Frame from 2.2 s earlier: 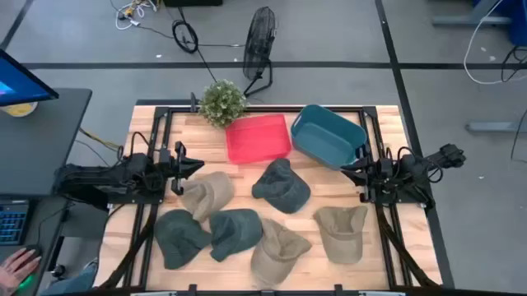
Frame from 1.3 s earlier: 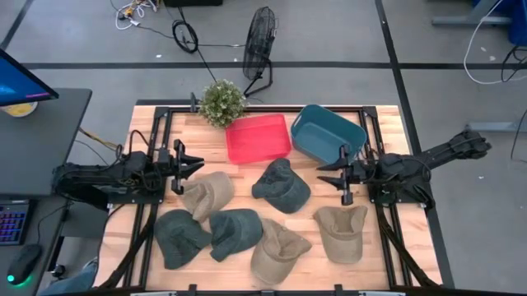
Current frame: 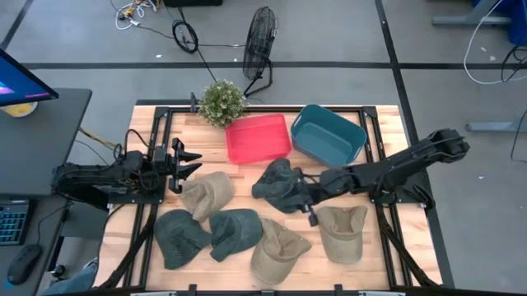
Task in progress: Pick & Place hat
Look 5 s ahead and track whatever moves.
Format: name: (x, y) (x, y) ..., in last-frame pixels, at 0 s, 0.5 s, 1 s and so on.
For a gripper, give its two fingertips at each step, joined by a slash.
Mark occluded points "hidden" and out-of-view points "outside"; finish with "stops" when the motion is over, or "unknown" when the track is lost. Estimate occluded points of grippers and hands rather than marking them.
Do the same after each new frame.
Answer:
dark green cap: (282, 187) (282, 187) (282, 186) (286, 172) (291, 159) (305, 142) (333, 123) (333, 135) (329, 138) stops
robot's right gripper: (281, 209)/(279, 201) (273, 208)/(271, 201) (274, 196)/(274, 184) (275, 190)/(275, 186) (272, 186)/(272, 186) (311, 151)/(311, 151) (323, 134)/(323, 134) (323, 149)/(322, 147) (323, 150)/(320, 144) (296, 198)/(293, 190) (292, 249)/(289, 240)

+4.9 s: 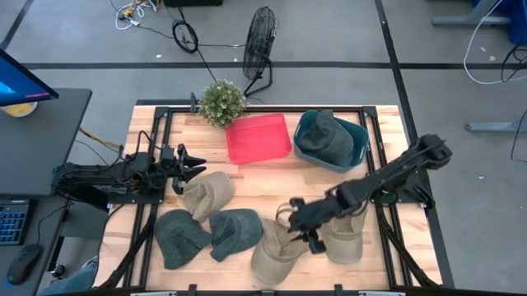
tan cap: (278, 252) (277, 251) (276, 251) (268, 214) (258, 167) (251, 130) (255, 133) (256, 136) stops
robot's left gripper: (206, 162)/(206, 168) (207, 162)/(206, 168) (207, 163)/(207, 168) (207, 163)/(207, 168) (207, 163)/(207, 168) (207, 163)/(206, 168) (207, 163)/(206, 168) (207, 163)/(206, 168) (203, 155)/(204, 162) (206, 171)/(208, 177) (204, 182)/(209, 186)
robot's right gripper: (292, 242)/(289, 234) (291, 265)/(286, 252) (289, 258)/(288, 255) (286, 213)/(286, 213) (269, 136)/(269, 136) (256, 138)/(256, 137) (259, 143)/(260, 142) (257, 150)/(258, 142) (258, 164)/(259, 154) (268, 187)/(268, 176) (269, 192)/(270, 181)

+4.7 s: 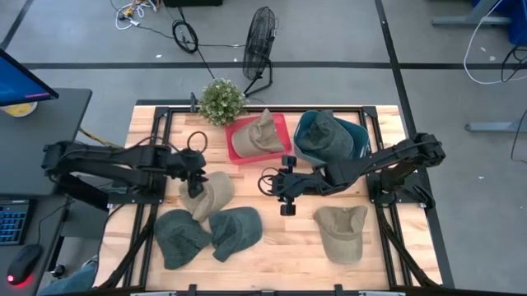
tan cap: (207, 195) (207, 195) (216, 194) (225, 193) (235, 192) (244, 185) (247, 185) (248, 181) (248, 175) (249, 171) (251, 159)
robot's left gripper: (206, 175)/(208, 180) (203, 190)/(208, 193) (206, 195)/(211, 198) (213, 201)/(215, 202) (229, 202)/(229, 202) (232, 193)/(232, 193) (236, 192)/(236, 192) (237, 181)/(237, 181) (237, 172)/(236, 172) (238, 168)/(238, 168) (239, 160)/(239, 168)
robot's right gripper: (269, 191)/(269, 181) (269, 191)/(270, 181) (270, 191)/(270, 181) (270, 191)/(270, 181) (263, 196)/(260, 186) (256, 195)/(252, 185) (250, 188)/(247, 178) (251, 188)/(248, 179) (256, 189)/(254, 181) (254, 181)/(254, 180) (256, 178)/(256, 177)

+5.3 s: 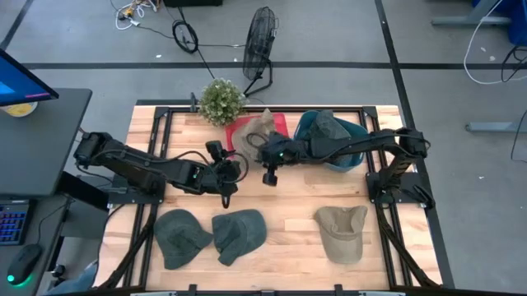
tan cap: (253, 145) (254, 128) (254, 135) stops
dark green cap: (239, 234) (239, 234) (239, 234) (239, 234) (239, 234) (239, 234) (244, 231) (258, 224) (271, 217) (281, 208) (285, 198)
robot's left gripper: (236, 151)/(239, 162) (234, 149)/(239, 159) (233, 147)/(239, 157) (233, 148)/(239, 158) (227, 172)/(232, 182) (227, 205)/(233, 213) (239, 227)/(245, 234) (247, 229)/(249, 232) (266, 226)/(266, 226) (272, 216)/(272, 216) (276, 203)/(276, 204)
robot's right gripper: (255, 161)/(255, 160) (257, 138)/(258, 138) (253, 148)/(254, 147) (252, 154)/(256, 146) (266, 169)/(268, 159) (288, 205)/(287, 195) (291, 219)/(289, 208) (289, 219)/(287, 209) (280, 227)/(276, 216) (278, 214)/(275, 203) (284, 209)/(278, 196)

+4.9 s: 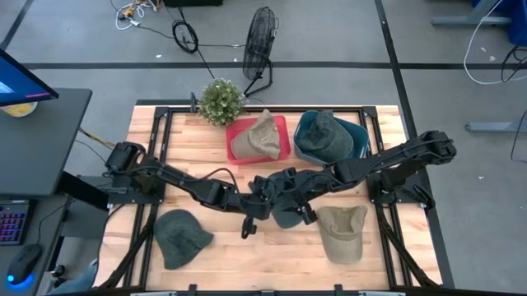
dark green cap: (284, 200) (286, 192) (290, 186) (305, 173) (315, 162) (325, 150) (333, 141) (331, 141) stops
robot's left gripper: (275, 205)/(275, 205) (278, 200)/(278, 200) (279, 187)/(279, 195) (274, 179)/(277, 189) (273, 180)/(276, 189) (272, 180)/(275, 189) (271, 180)/(274, 189) (259, 184)/(262, 193) (213, 203)/(217, 212) (201, 224)/(205, 233) (177, 222)/(181, 231)
robot's right gripper: (284, 211)/(278, 198) (286, 200)/(284, 195) (286, 198)/(286, 197) (297, 175)/(297, 174) (327, 130)/(328, 130) (325, 132)/(326, 132) (320, 136)/(321, 136) (314, 133)/(323, 129) (294, 151)/(300, 143) (287, 186)/(289, 176) (287, 187)/(289, 177)

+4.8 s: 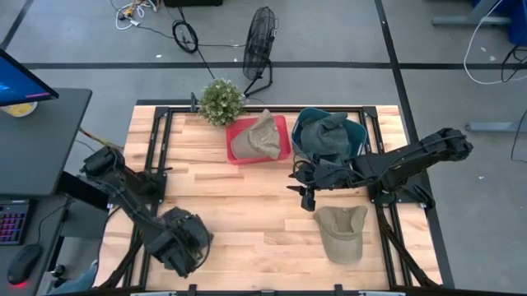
dark green cap: (180, 238) (181, 238) (184, 238) (212, 227) (244, 216) (252, 209) (258, 205) (259, 205) (260, 203) (276, 194) (305, 170)
robot's left gripper: (190, 228)/(194, 237) (175, 226)/(180, 237) (172, 226)/(180, 238) (196, 221)/(197, 222) (241, 207)/(242, 208) (253, 195)/(253, 196) (254, 198)/(254, 199) (258, 197)/(258, 198) (258, 194)/(259, 197) (257, 185)/(260, 196) (255, 186)/(258, 195)
robot's right gripper: (287, 187)/(289, 177) (287, 187)/(289, 177) (287, 187)/(289, 177) (275, 191)/(275, 181) (255, 209)/(253, 197) (260, 199)/(261, 188) (254, 198)/(255, 186) (262, 198)/(262, 188) (265, 192)/(265, 191) (275, 187)/(275, 187) (320, 155)/(320, 154)

